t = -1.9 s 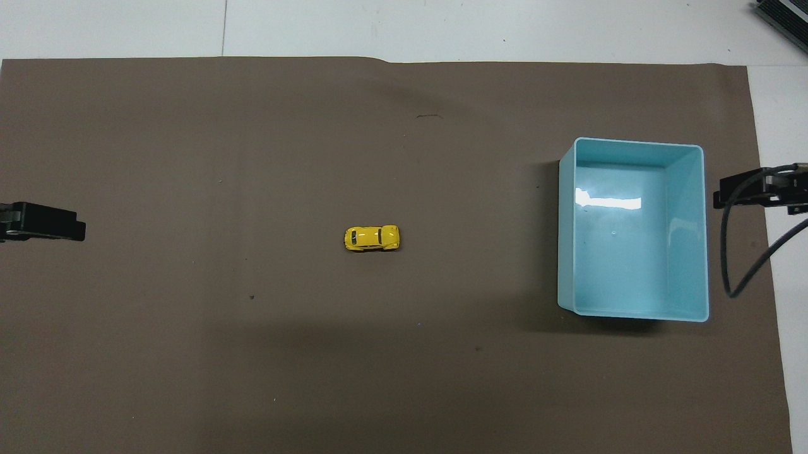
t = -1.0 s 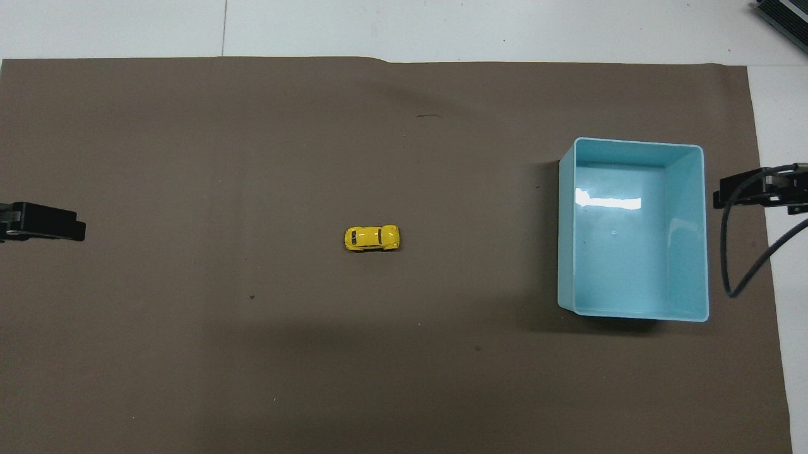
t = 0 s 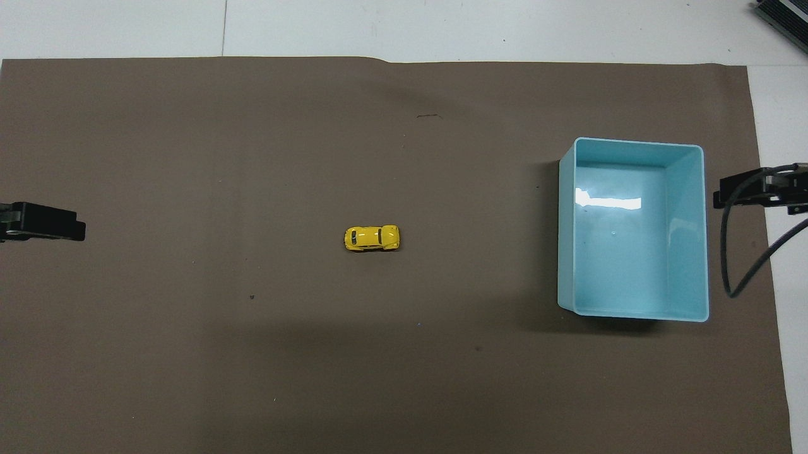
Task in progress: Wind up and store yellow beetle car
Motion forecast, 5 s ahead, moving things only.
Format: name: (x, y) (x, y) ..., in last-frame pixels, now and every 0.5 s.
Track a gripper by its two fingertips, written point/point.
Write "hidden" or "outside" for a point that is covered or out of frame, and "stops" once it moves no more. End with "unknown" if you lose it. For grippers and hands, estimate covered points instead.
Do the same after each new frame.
robot's left gripper: (75, 231)/outside (75, 232)/outside (75, 233)/outside (76, 233)/outside (78, 224)/(4, 251) (83, 223)/(17, 268) (79, 217)/(18, 268) (53, 209)/(7, 273) (55, 193)/(41, 267) (140, 189)/(130, 259) (228, 172)/(229, 234)

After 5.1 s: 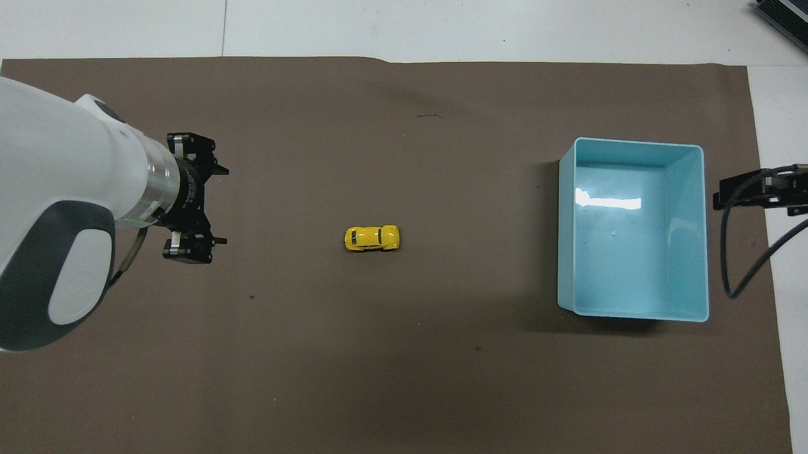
yellow beetle toy car: (372, 238) (372, 238) (372, 238) (372, 238) (372, 238) (372, 238) (372, 238) (372, 236) (369, 236) (348, 235) (326, 235)
robot's left gripper: (237, 172)/(239, 233) (316, 187)/(319, 241) (340, 194)/(347, 243) (357, 207)/(365, 252) (366, 218)/(372, 253) (364, 217)/(371, 255) (364, 217)/(370, 252) (365, 226)/(368, 243) (362, 226)/(364, 244) (340, 226)/(342, 244) (315, 225)/(318, 242)

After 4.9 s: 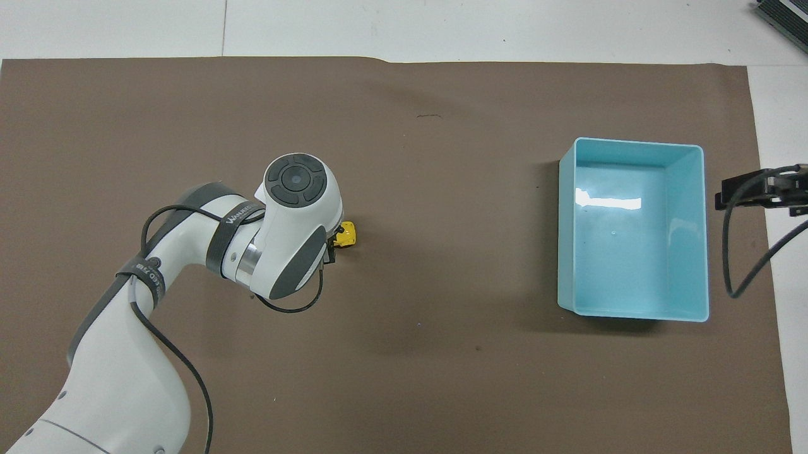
yellow beetle toy car: (330, 235) (314, 235) (324, 234) (455, 223) (523, 216) stops
robot's left gripper: (321, 225)/(324, 242) (305, 225)/(308, 242) (292, 215)/(299, 256) (292, 197)/(299, 240) (283, 164)/(290, 211) (284, 140)/(280, 189) (283, 129)/(269, 177) (243, 101)/(217, 150) (207, 94)/(167, 138) (172, 105)/(118, 137) (131, 142)/(62, 159)
robot's right gripper: (791, 206)/(722, 201) (789, 206)/(720, 201) (790, 206)/(721, 201) (790, 206)/(720, 201) (788, 206)/(718, 202) (752, 206)/(685, 196) (697, 206)/(638, 182) (634, 212)/(591, 174) (590, 223)/(563, 176) (551, 231)/(538, 185) (540, 232)/(532, 188)

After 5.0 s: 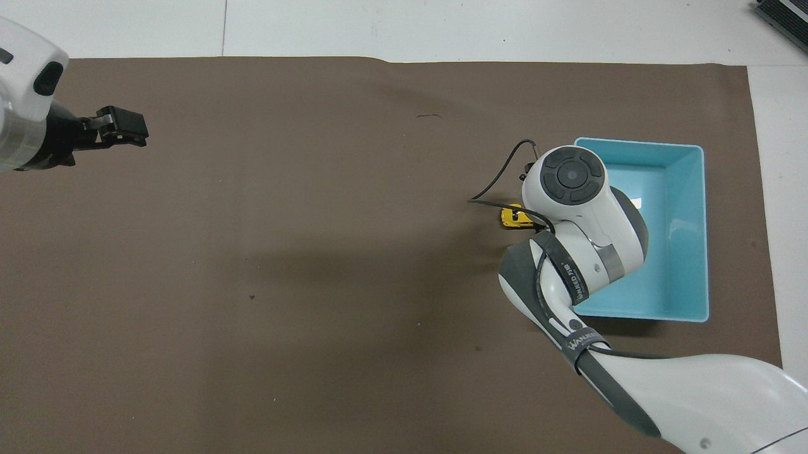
yellow beetle toy car: (528, 216) (528, 216) (520, 217) (518, 212) (534, 201) (567, 193) (607, 187) (632, 189) (638, 194) (632, 217) (630, 232)
robot's left gripper: (136, 137)/(69, 155) (60, 190)/outside (39, 211)/outside (70, 223)/outside (52, 236)/outside (52, 253)/outside (50, 254)/outside (51, 257)/outside stops
robot's right gripper: (541, 232)/(532, 188) (533, 237)/(524, 197) (523, 231)/(517, 211) (517, 218)/(510, 196) (545, 208)/(533, 186) (570, 204)/(552, 184) (614, 193)/(590, 179) (650, 193)/(623, 187) (649, 201)/(623, 201) (641, 224)/(617, 225) (637, 236)/(615, 237)

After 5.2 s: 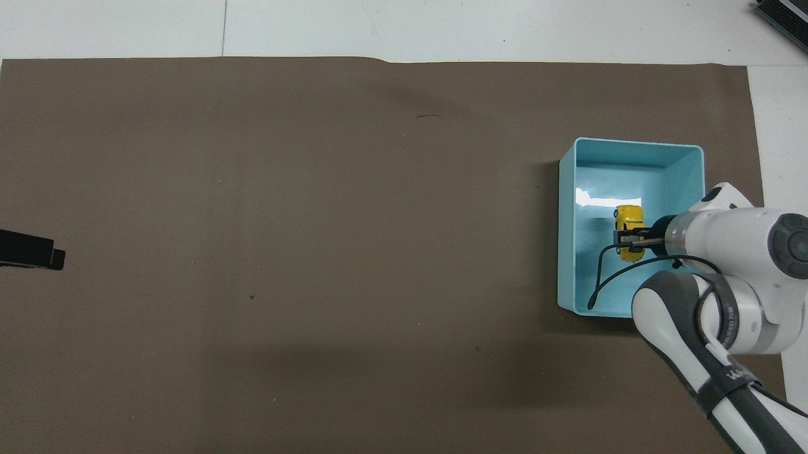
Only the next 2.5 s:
robot's right gripper: (632, 241)/(610, 242) (627, 241)/(600, 242) (663, 217)/(616, 220) (704, 197)/(652, 199) (756, 213)/(693, 207) (805, 229)/(734, 220)

